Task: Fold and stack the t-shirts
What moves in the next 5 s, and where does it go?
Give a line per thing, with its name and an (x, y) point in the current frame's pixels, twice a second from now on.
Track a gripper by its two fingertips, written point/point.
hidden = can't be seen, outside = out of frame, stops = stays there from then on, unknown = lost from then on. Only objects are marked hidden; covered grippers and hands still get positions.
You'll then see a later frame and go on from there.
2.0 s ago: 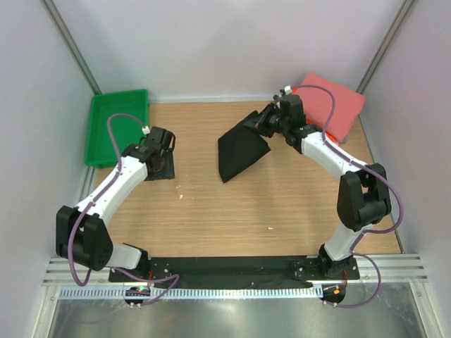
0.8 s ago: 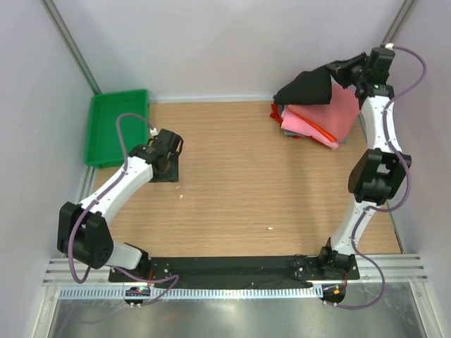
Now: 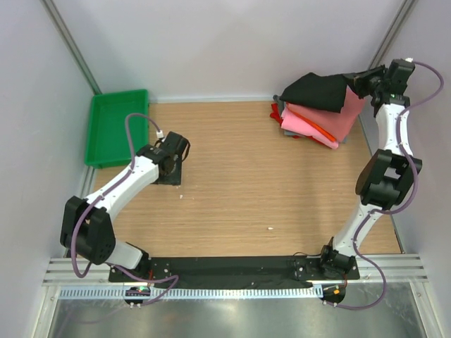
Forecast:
black folded t-shirt: (317, 92) (317, 96) (317, 100) (319, 101) (319, 101) (319, 100) (319, 99) (321, 99) stops
robot's right gripper: (344, 77)/(344, 77) (344, 94)/(344, 94) (341, 108)/(344, 118) (342, 116)/(350, 131) (340, 108)/(348, 125) (332, 113)/(337, 125) (343, 101)/(343, 102) (341, 106)/(345, 113) (347, 113)/(357, 127) (354, 99)/(355, 100) (337, 112)/(337, 112)

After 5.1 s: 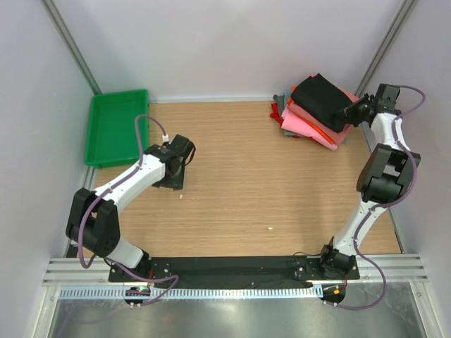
robot's left gripper: (161, 187)/(174, 188) (161, 187)/(174, 188) (160, 187)/(173, 188) (160, 187)/(174, 189) (156, 174)/(172, 173) (136, 183)/(162, 181) (126, 190)/(149, 181) (136, 171)/(157, 167) stops
robot's right gripper: (337, 114)/(337, 114) (347, 112)/(348, 113) (347, 129)/(348, 130) (360, 128)/(374, 142) (332, 162)/(346, 176) (295, 174)/(311, 182) (295, 173)/(311, 181) (296, 176)/(313, 184) (301, 176)/(318, 186) (317, 173)/(337, 185) (316, 173)/(337, 180)

